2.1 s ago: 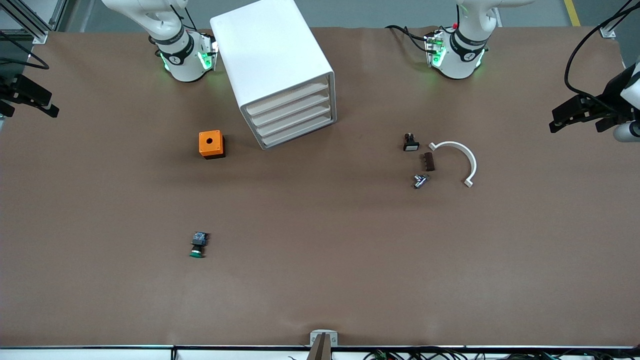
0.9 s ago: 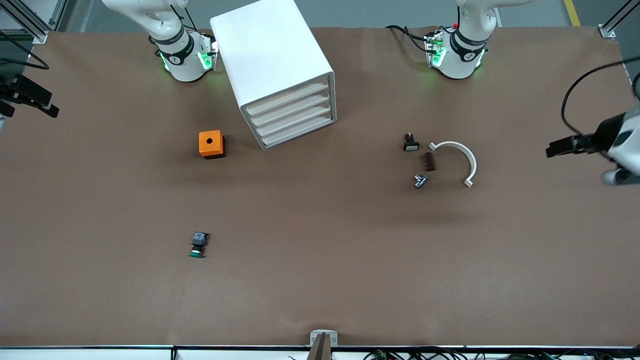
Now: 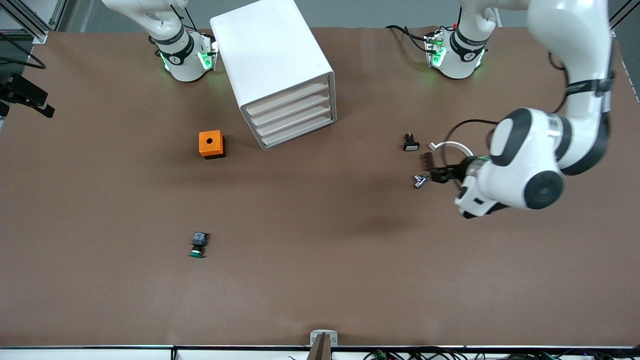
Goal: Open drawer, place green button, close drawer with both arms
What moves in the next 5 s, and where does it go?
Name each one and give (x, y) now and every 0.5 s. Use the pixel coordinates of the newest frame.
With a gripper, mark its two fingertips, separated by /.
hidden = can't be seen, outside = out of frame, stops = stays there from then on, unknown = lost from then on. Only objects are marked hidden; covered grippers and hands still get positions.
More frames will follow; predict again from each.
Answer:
green push button: (199, 245) (199, 245) (199, 245) (199, 245) (199, 245) (199, 245) (199, 245) (199, 245) (204, 239) (240, 202) (282, 155)
white drawer: (282, 96) (282, 96) (282, 96) (282, 96) (282, 96) (282, 96) (282, 96) (284, 99) (293, 119) (299, 131) (300, 132)
robot's left gripper: (435, 170)/(465, 161) (378, 166)/(397, 143) (343, 155)/(350, 130) (328, 142)/(330, 121) (314, 125)/(315, 109) (312, 117)/(312, 106) (309, 108)/(308, 103) (309, 109)/(309, 107) (320, 129)/(320, 127) (328, 141)/(328, 139) (328, 156)/(332, 140)
robot's right gripper: (9, 114)/(52, 114) (27, 153)/(69, 154) (86, 196)/(118, 198) (133, 222)/(160, 225) (171, 225)/(196, 230) (184, 228)/(208, 234) (189, 231)/(211, 239) (196, 235)/(206, 239) (202, 230)/(212, 236) (240, 190)/(249, 198) (293, 139)/(301, 149)

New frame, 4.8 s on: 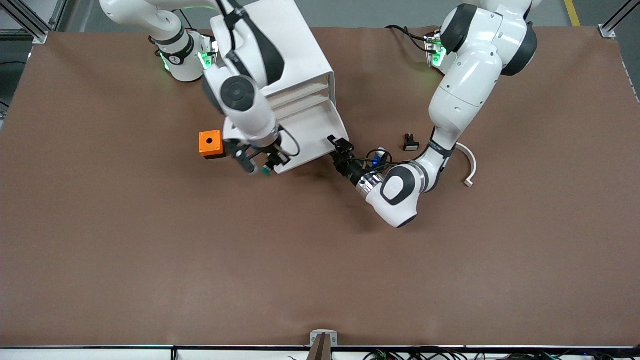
green push button: (270, 164) (303, 141) (311, 136) (316, 135) (320, 134) (321, 134) (321, 134) (321, 134) hidden hidden hidden
white drawer: (300, 132) (300, 132) (300, 132) (300, 132) (300, 132) (300, 132) (300, 132) (299, 131) (295, 122) (290, 112) (286, 103)
robot's left gripper: (328, 148)/(328, 137) (329, 172)/(342, 148) (344, 189)/(363, 168) (342, 210)/(362, 192) (338, 196)/(360, 181) (334, 188)/(358, 175) (327, 178)/(351, 166) (315, 161)/(339, 151) (308, 153)/(332, 144) (301, 142)/(324, 132) (293, 131)/(314, 119)
robot's right gripper: (275, 152)/(283, 161) (308, 130)/(315, 139) (317, 126)/(323, 135) (325, 122)/(330, 132) (326, 120)/(334, 136) (310, 132)/(324, 154) (256, 149)/(278, 169) (180, 155)/(209, 168) (87, 148)/(122, 154) (39, 147)/(78, 149) (30, 148)/(71, 150)

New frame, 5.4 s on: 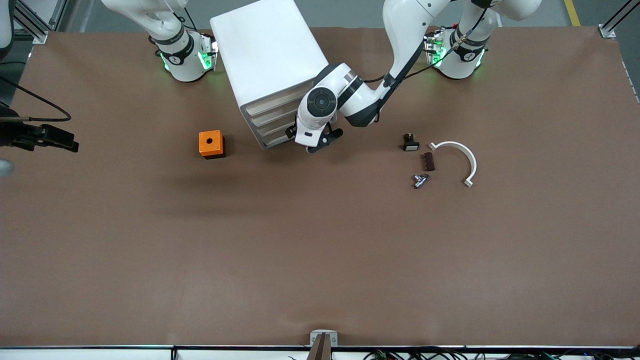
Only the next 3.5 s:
robot's left gripper: (293, 132)/(314, 119) (298, 148)/(319, 135) (351, 180)/(376, 162) (436, 153)/(468, 141) (508, 131)/(544, 127) (548, 120)/(585, 119) (556, 128)/(596, 126) (556, 132)/(596, 130)
robot's right gripper: (36, 146)/(76, 147) (28, 119)/(70, 120) (16, 100)/(59, 101) (22, 101)/(64, 101) (22, 101)/(64, 102) (18, 104)/(61, 104) stops

